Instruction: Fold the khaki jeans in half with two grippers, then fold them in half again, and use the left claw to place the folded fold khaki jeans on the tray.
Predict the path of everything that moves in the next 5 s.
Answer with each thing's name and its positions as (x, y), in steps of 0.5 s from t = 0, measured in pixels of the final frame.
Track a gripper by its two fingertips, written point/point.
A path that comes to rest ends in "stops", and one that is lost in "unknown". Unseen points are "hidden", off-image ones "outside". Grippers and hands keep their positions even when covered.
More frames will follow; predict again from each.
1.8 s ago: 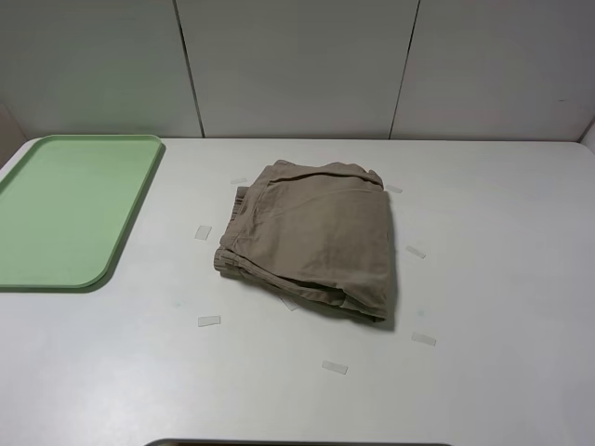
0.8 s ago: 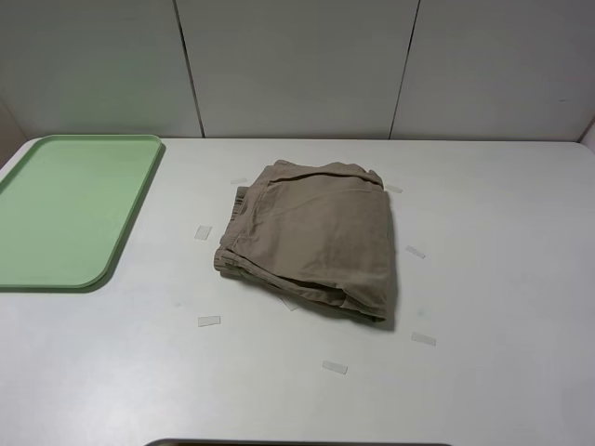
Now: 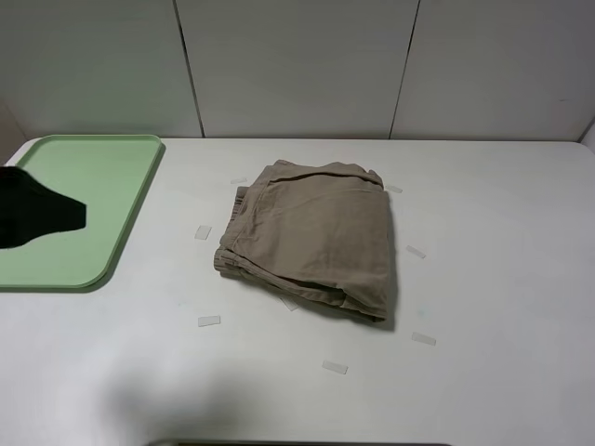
folded khaki jeans: (311, 237) (311, 237) (311, 237) (311, 237) (311, 237) (314, 237) (323, 239) (318, 243) (276, 237) (208, 213) (146, 199)
left black gripper: (86, 215)/(82, 220) (150, 194)/(142, 199) (189, 201)/(164, 213) (228, 209)/(186, 227) (256, 212)/(212, 231) (278, 214)/(237, 233) (276, 228)/(259, 238) (264, 233)/(259, 238) (226, 216)/(221, 220) (162, 186)/(156, 189) (100, 172)/(94, 175)

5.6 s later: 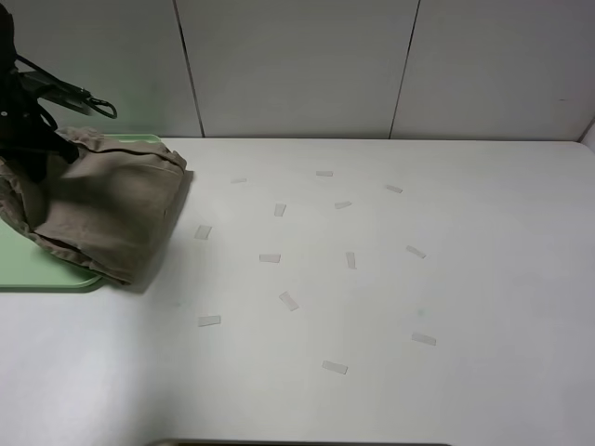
folded khaki jeans: (91, 203) (77, 189) (64, 192) (62, 195) stops
left black gripper: (40, 179)/(34, 181) (25, 167)/(20, 170) (12, 171)/(6, 174) (25, 156)/(3, 159) (46, 135)/(3, 139) (38, 89)/(2, 92) (10, 41)/(0, 44) outside outside outside outside

